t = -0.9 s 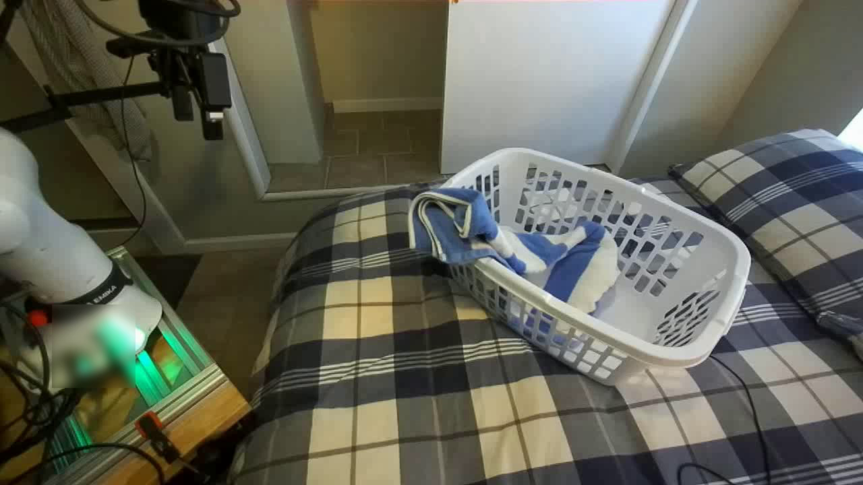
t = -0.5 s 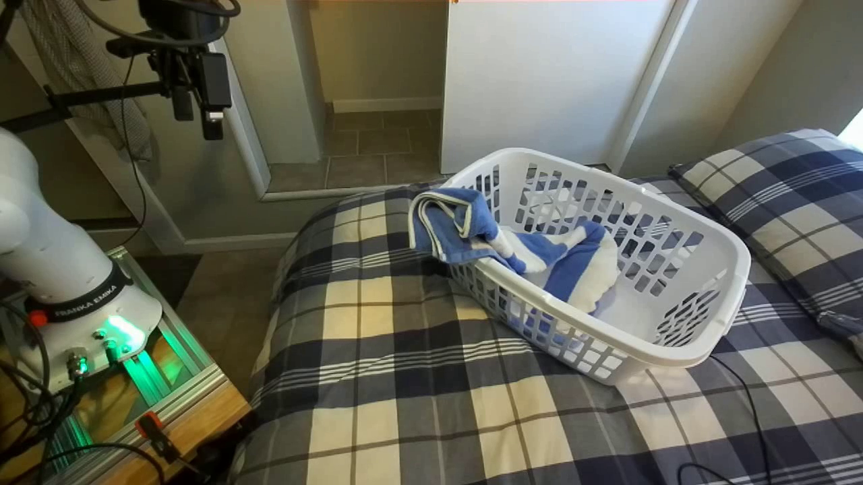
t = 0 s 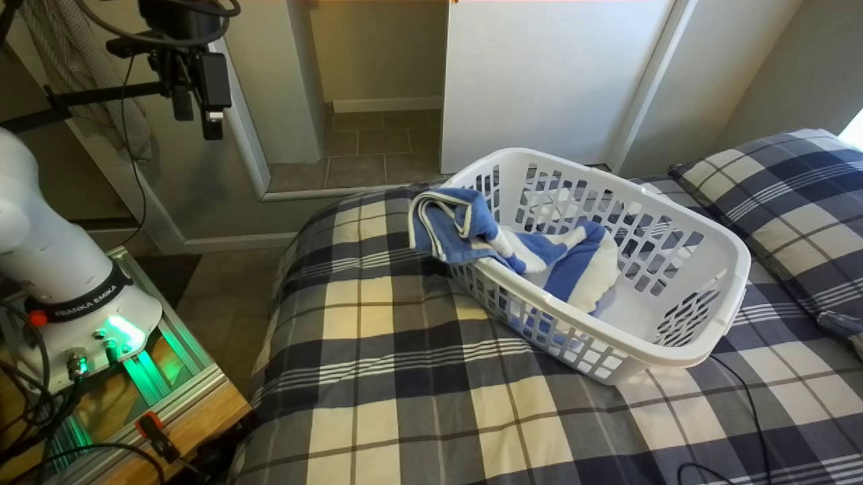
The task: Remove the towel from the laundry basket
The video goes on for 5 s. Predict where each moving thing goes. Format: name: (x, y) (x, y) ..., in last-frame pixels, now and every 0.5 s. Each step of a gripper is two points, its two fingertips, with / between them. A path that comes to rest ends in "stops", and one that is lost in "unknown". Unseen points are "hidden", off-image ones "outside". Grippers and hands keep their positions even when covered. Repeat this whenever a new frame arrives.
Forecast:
blue and white striped towel: (523, 256) (523, 256) (523, 256) (523, 256) (523, 256) (523, 256) (524, 257) (523, 255) (520, 251) (507, 223) (473, 176)
gripper: (213, 139)/(188, 122) (289, 122)/(258, 110) (373, 128)/(348, 110) (432, 156)/(415, 129) (444, 182)/(434, 150) (449, 183)/(445, 150) (458, 223)/(467, 194) (468, 221)/(474, 209) (482, 193)/(484, 190) (468, 138)/(470, 135) (438, 65)/(440, 61)

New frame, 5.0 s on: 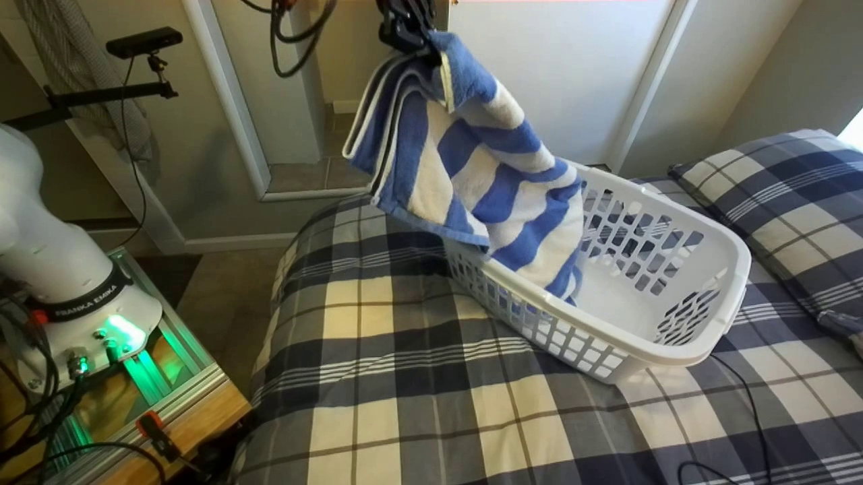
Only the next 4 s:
blue and white striped towel: (473, 176) (452, 167) (430, 158) (413, 142) (395, 126) (397, 151) (475, 342) (475, 423) (476, 424)
gripper: (438, 65)/(440, 61) (428, 66)/(430, 62) (378, 45)/(380, 41) outside outside outside (499, 219)/(516, 201) (382, 225)/(430, 202) (312, 148)/(355, 133)

